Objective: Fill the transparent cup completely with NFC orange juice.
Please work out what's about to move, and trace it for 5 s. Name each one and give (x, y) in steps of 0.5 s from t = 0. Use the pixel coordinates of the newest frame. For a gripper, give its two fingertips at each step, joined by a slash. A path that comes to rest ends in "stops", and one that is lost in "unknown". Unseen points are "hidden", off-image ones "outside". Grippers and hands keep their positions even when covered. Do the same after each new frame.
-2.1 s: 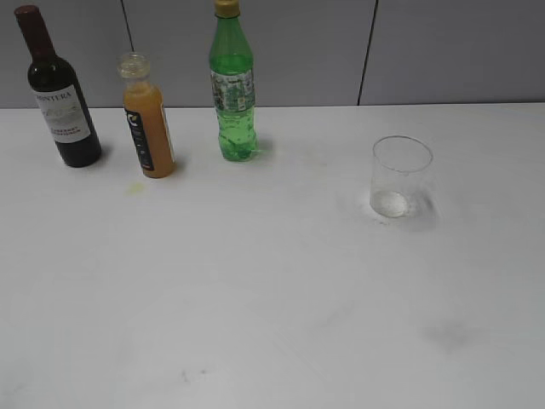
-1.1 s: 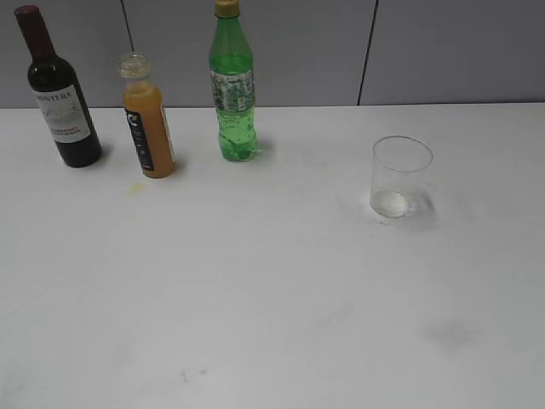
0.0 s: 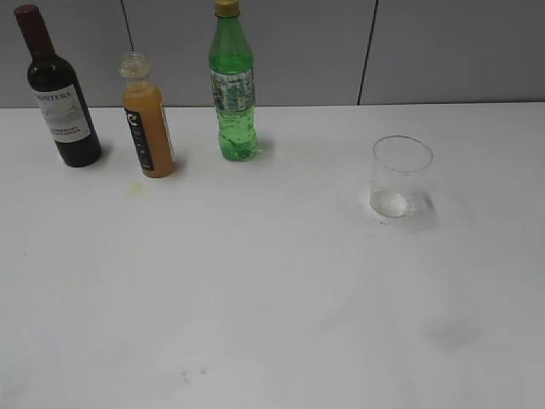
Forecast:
robot's right gripper: outside outside (506, 103)/outside (459, 138)/(512, 130) (434, 170)/(481, 162) (421, 209)/(465, 198) (406, 215)/(448, 202) (397, 204)/(436, 191) (390, 202)/(427, 189) (376, 205)/(412, 193) (364, 199)/(399, 188)

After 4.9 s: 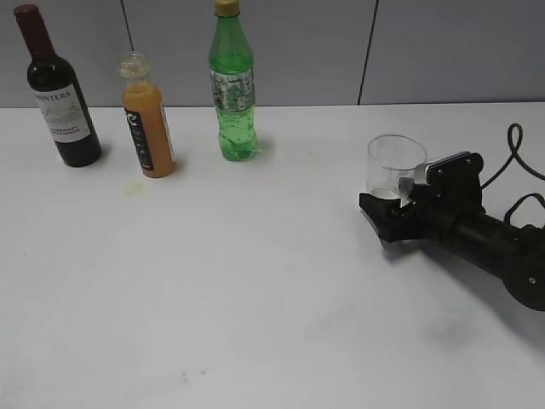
transparent cup: (395, 175) (395, 174) (395, 174) (395, 174) (394, 174) (381, 167) (352, 165) (308, 202) (268, 223) (265, 238) (264, 245)
robot's right gripper: (367, 199)/(402, 188) (362, 191)/(397, 180) (361, 192)/(395, 182) (360, 192)/(391, 182) (362, 191)/(390, 182) (350, 177)/(377, 163) (318, 203)/(335, 178) (277, 234)/(290, 204) (236, 259)/(249, 228) (235, 272)/(250, 233) (272, 280)/(285, 241)

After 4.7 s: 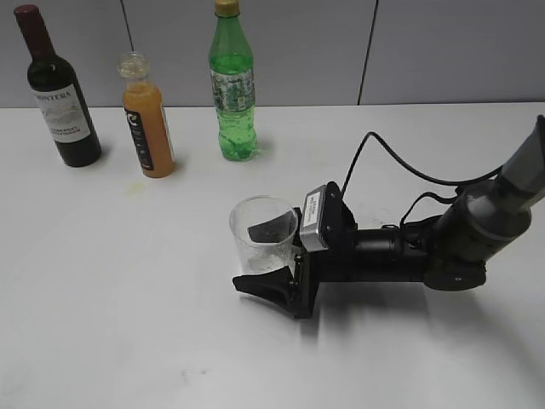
robot's right gripper: (237, 275)/(251, 235) (306, 264)/(321, 229) (353, 170)/(379, 140) (445, 70)/(492, 61) (512, 27)/outside outside outside outside outside outside outside

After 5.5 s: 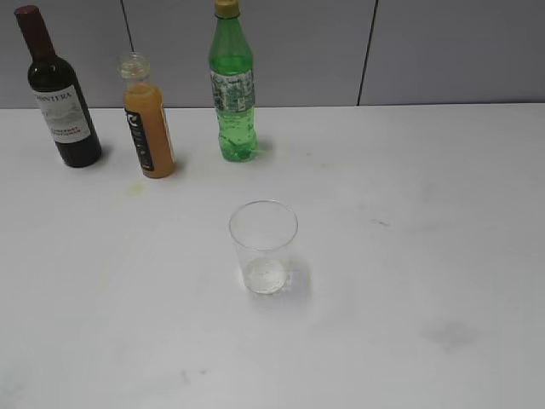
robot's left gripper: outside outside outside outside outside outside outside outside outside/(25, 150) (17, 156)/(65, 167) (62, 143)/(102, 160)

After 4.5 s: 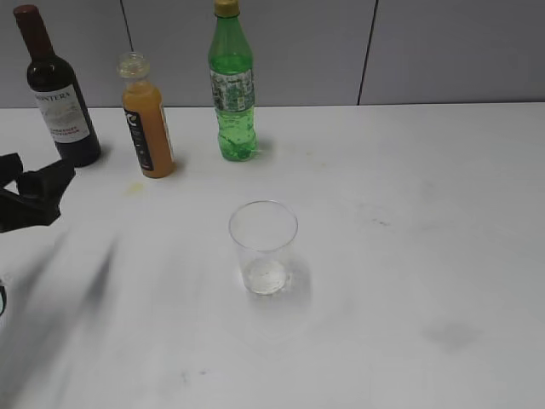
orange juice bottle: (147, 118) (147, 118) (147, 118) (147, 118) (147, 118) (147, 118) (146, 118) (132, 122) (97, 134) (91, 179) (122, 203)
robot's left gripper: (14, 154)/(63, 165) (60, 144)/(100, 161) (95, 131)/(130, 148) (120, 130)/(154, 148) (140, 125)/(174, 141) (157, 121)/(189, 136) (158, 122)/(183, 132) (154, 128)/(179, 138) (107, 134)/(137, 149) (94, 181)/(128, 201) (114, 193)/(147, 221)

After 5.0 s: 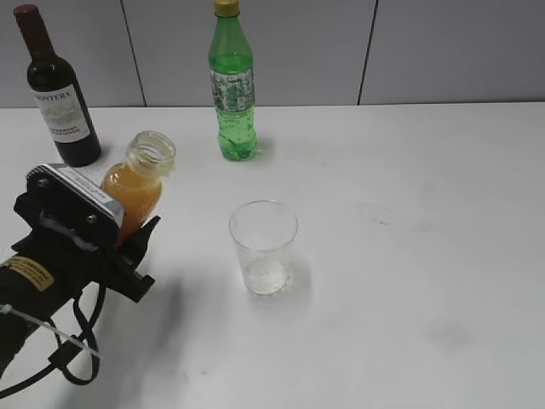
orange juice bottle: (124, 205) (154, 193) (161, 194) (162, 198) (158, 193) (159, 188) (156, 184) (152, 177) (147, 170) (143, 163) (144, 159)
robot's left gripper: (115, 192)/(147, 220) (144, 179)/(170, 212) (154, 172)/(171, 208) (153, 172)/(163, 209) (149, 167)/(157, 204) (153, 163)/(158, 201) (147, 152)/(150, 189) (144, 144)/(146, 181) (138, 134)/(139, 171) (133, 123)/(135, 160) (137, 115)/(138, 152)

